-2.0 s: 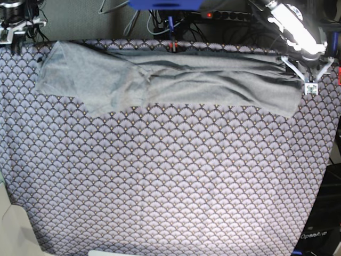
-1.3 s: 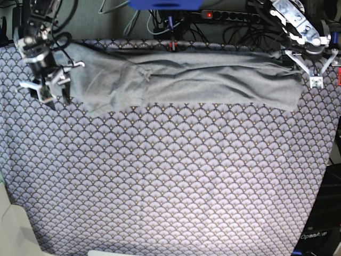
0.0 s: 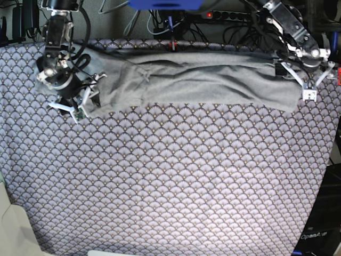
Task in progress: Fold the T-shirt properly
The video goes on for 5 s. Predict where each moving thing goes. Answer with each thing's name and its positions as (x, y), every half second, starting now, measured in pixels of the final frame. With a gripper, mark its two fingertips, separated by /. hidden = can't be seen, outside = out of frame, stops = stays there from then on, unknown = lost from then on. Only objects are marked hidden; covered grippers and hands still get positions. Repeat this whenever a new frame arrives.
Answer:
robot's left gripper: (319, 74)/(288, 72) (319, 73)/(288, 70) (322, 76)/(291, 74) (323, 77)/(291, 75) (327, 79)/(295, 77) stops
robot's right gripper: (99, 106)/(86, 113) (102, 104)/(89, 110) (92, 106)/(91, 107) (87, 110)/(86, 111) (89, 105)/(77, 112) (92, 102)/(81, 108) (92, 102)/(80, 108) (100, 99)/(88, 104) (98, 104)/(96, 104) (94, 104)/(92, 105) (80, 103)/(71, 105)

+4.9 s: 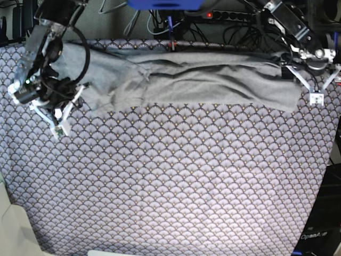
robot's left gripper: (327, 80)/(295, 78) (327, 80)/(295, 78) (327, 83)/(295, 81) (328, 86)/(296, 85) (328, 86)/(296, 85) (327, 87)/(295, 85) stops
robot's right gripper: (82, 106)/(77, 108) (93, 102)/(81, 105) (96, 101)/(84, 103) (98, 101)/(97, 101) (89, 113)/(88, 114) (87, 79)/(86, 79) (91, 84)/(89, 85) (104, 85)/(102, 87) (128, 98)/(126, 101) (135, 102)/(126, 117) (132, 99)/(123, 112)

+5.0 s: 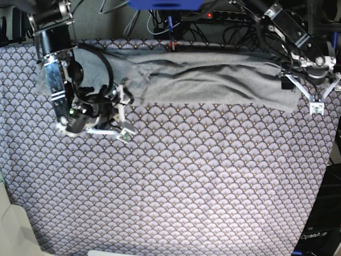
robot's left gripper: (327, 89)/(295, 88) (327, 89)/(295, 88) (327, 89)/(295, 88) (327, 89)/(295, 88) (327, 89)/(295, 88) (327, 90)/(295, 88) (327, 89)/(295, 88) (327, 90)/(295, 88) (327, 93)/(295, 92) (326, 95)/(294, 95) (326, 92)/(294, 91)
robot's right gripper: (132, 99)/(123, 112) (121, 101)/(112, 112) (121, 91)/(111, 102) (118, 99)/(117, 100) (110, 94)/(108, 95) (108, 93)/(107, 94) (109, 74)/(108, 75) (93, 73)/(92, 74) (97, 65)/(95, 66) (94, 66)/(91, 70) (87, 77)/(83, 81)

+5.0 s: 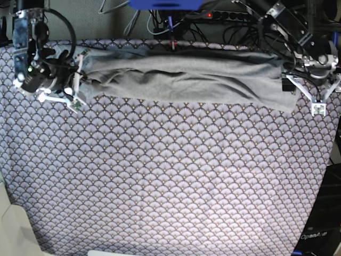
robot's left gripper: (326, 92)/(294, 91) (326, 92)/(294, 91) (323, 91)/(291, 90) (318, 92)/(302, 92) (328, 81)/(307, 81) (310, 86)/(284, 85) (305, 84)/(281, 83) (297, 84)/(273, 84) (284, 83)/(283, 82) (294, 87)/(292, 87) (305, 76)/(288, 75)
robot's right gripper: (87, 77)/(83, 81) (71, 76)/(67, 80) (42, 83)/(37, 87) (14, 95)/(9, 98) (28, 97)/(23, 99) (29, 97)/(25, 99) (30, 93)/(25, 96) (30, 93)/(25, 96) (30, 93)/(25, 96) (32, 92)/(27, 95) (32, 89)/(28, 92)

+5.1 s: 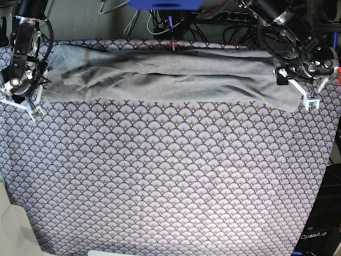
grey T-shirt: (169, 76) (169, 77) (169, 77) (167, 76) (164, 75) (156, 76) (142, 76) (137, 76) (133, 76) (131, 76) (129, 75)
robot's left gripper: (309, 76)/(285, 76) (304, 78)/(278, 79) (298, 80)/(274, 81) (277, 81)/(274, 81) (277, 80)/(275, 79) (258, 101)/(256, 100) (199, 98)/(197, 96) (187, 92)/(184, 91) (166, 91)/(163, 91) (149, 89)/(145, 89) (139, 84)/(119, 76)
robot's right gripper: (32, 89)/(28, 92) (32, 90)/(27, 92) (32, 90)/(27, 93) (32, 90)/(27, 93) (32, 90)/(27, 93) (35, 90)/(31, 93) (35, 90)/(30, 93) (35, 91)/(31, 94) (39, 91)/(34, 95) (41, 94)/(36, 97) (43, 94)/(38, 97)

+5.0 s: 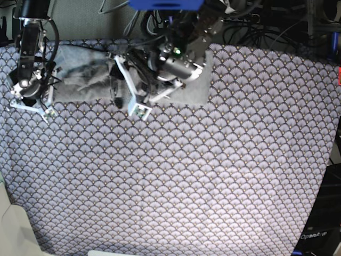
grey T-shirt: (129, 75) (128, 74) (128, 74) (128, 74) (128, 74) (129, 74) (129, 74) (130, 75) (132, 77) (139, 77) (151, 76)
robot's left gripper: (139, 84)/(119, 76) (157, 100)/(129, 89) (185, 96)/(185, 96) (190, 89)/(190, 89) (191, 94)/(191, 94) (193, 96)/(193, 96) (193, 96)/(193, 96) (206, 113)/(206, 113) (247, 109)/(247, 109) (259, 103)/(258, 103) (277, 95)/(277, 95)
robot's right gripper: (43, 94)/(38, 97) (43, 94)/(38, 97) (37, 101)/(32, 106) (17, 99)/(1, 107) (37, 95)/(21, 99) (46, 85)/(33, 86) (49, 81)/(37, 81) (64, 81)/(51, 82) (64, 81)/(62, 81) (65, 91)/(63, 92) (105, 89)/(104, 90)

